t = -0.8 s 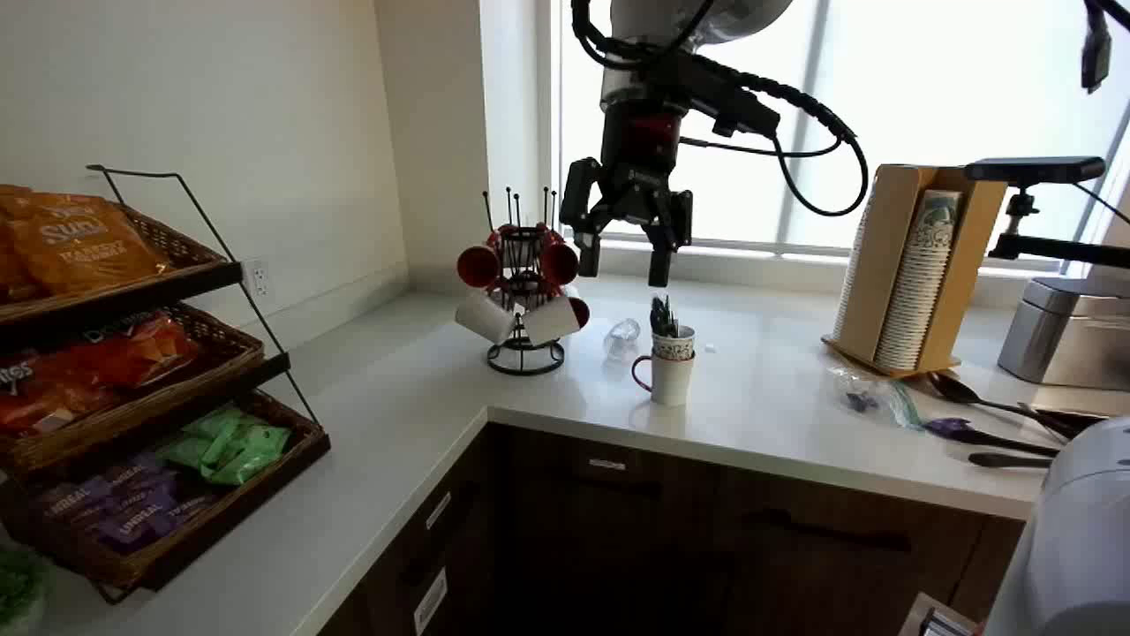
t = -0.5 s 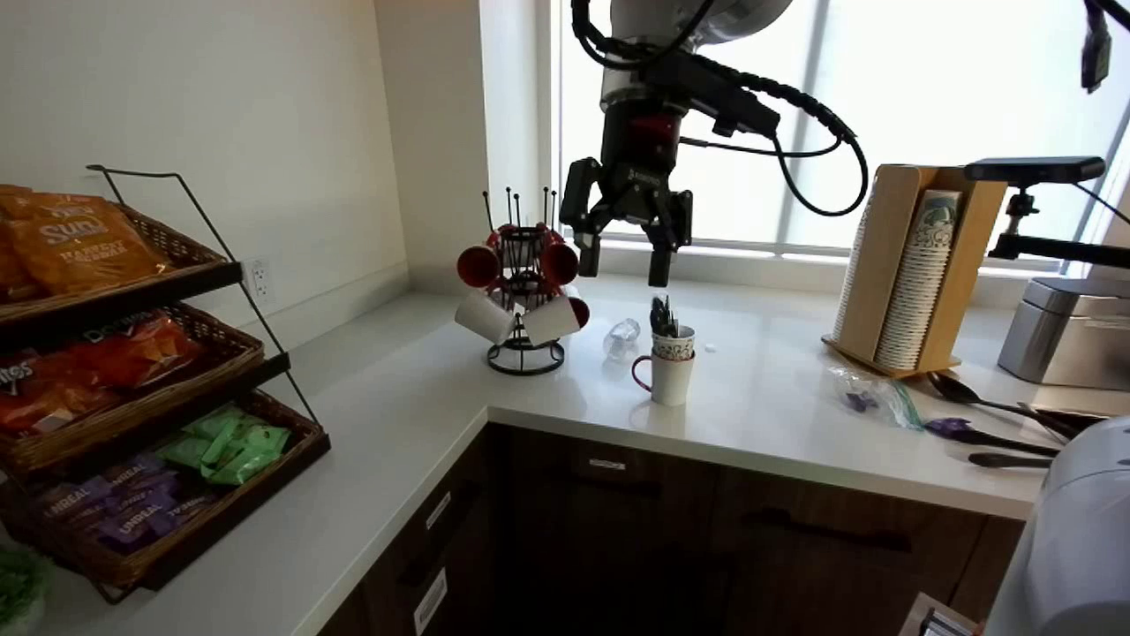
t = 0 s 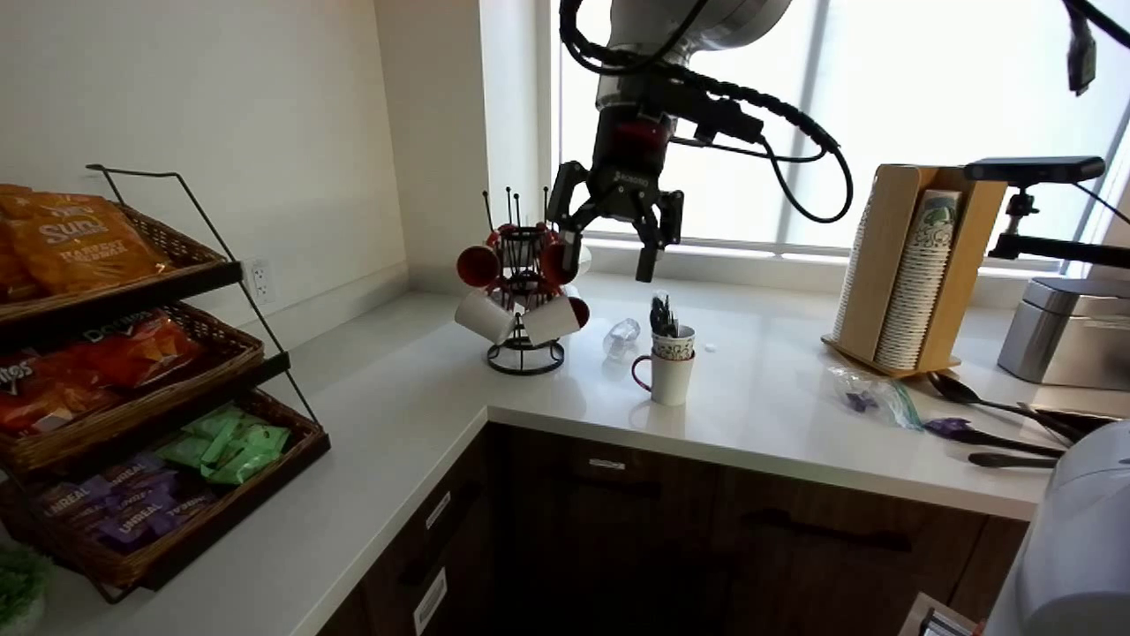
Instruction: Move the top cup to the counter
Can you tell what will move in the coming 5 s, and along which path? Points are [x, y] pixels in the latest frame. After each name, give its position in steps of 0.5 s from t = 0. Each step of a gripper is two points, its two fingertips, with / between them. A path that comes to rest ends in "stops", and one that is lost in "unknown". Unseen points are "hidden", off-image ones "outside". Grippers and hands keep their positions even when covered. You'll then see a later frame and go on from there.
gripper: [644, 283]/[577, 273] [628, 284]/[570, 271] [678, 278]/[630, 265] [695, 283]/[648, 271] [709, 297]/[661, 290] [715, 311]/[681, 307] [704, 327]/[686, 324] [700, 333]/[684, 331] [698, 336]/[685, 333] [696, 337]/[690, 336] [692, 327]/[690, 327]

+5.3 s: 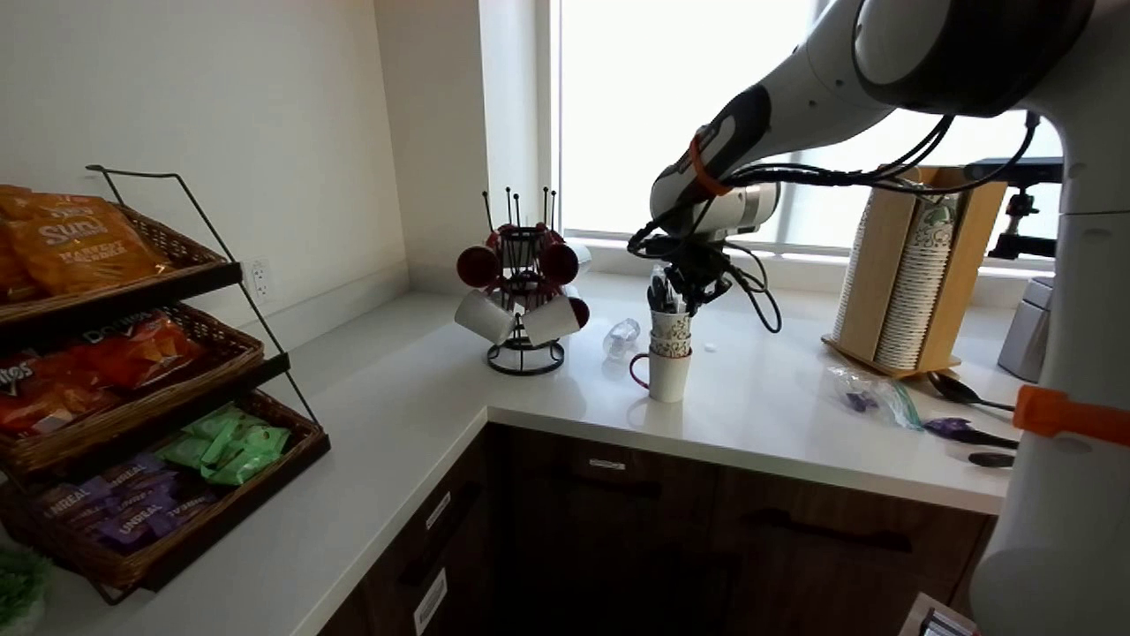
patterned paper cup with cutlery: [669, 329] [671, 305] [678, 274] [702, 272] [713, 296] [713, 318] [713, 326] [712, 343] stops
gripper: [693, 314]/[691, 314] [695, 291]/[693, 290] [704, 261]/[703, 260] [730, 257]/[729, 257] [737, 287]/[736, 286] [733, 309]/[732, 308] [733, 318]/[732, 318] [731, 333]/[730, 332] [738, 332]/[725, 321] [751, 278]/[719, 256] [762, 236]/[720, 214]

